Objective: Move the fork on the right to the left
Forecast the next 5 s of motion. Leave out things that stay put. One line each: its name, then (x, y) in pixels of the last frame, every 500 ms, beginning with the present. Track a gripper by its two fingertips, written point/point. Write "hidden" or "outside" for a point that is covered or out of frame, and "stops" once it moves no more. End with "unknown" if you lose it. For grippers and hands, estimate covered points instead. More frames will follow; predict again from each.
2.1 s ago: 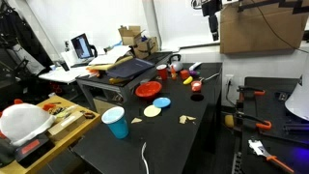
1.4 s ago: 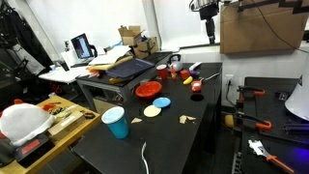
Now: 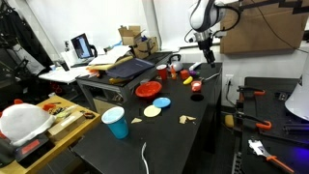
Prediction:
silver fork: (210, 78) (210, 78) (210, 78) (210, 78) (209, 75) (206, 68) (201, 61) (197, 62) (194, 68) (188, 76) (183, 87)
gripper: (209, 64)/(213, 67) (211, 69)/(215, 74) (211, 73)/(215, 78) (210, 76)/(213, 80) (210, 78)/(211, 79) (205, 66)/(205, 67) (200, 58)/(201, 58) (196, 62)/(196, 62) (193, 68)/(193, 69) (190, 78)/(190, 78) (186, 87)/(185, 88)

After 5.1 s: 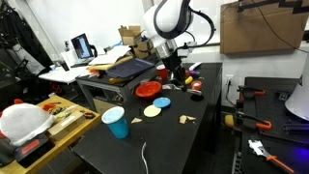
silver fork: (182, 89) (178, 104) (171, 117) (165, 131) (162, 145) (162, 150) (164, 154) stops
gripper: (185, 91)/(184, 91) (182, 105)/(181, 106) (174, 119)/(173, 120) (169, 134)/(168, 135) (164, 147)/(163, 148) (163, 153)/(162, 153) (163, 150)/(152, 157) (161, 128)/(142, 138) (172, 100)/(157, 111) (179, 79)/(169, 89) (181, 68)/(176, 75)

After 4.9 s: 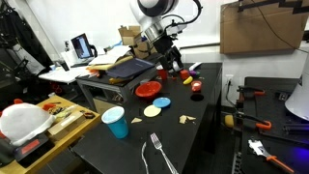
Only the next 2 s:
gripper: (181, 68)/(175, 77) (183, 63)/(181, 70) (187, 58)/(188, 63) (189, 54)/(188, 59) (186, 53)/(184, 57)

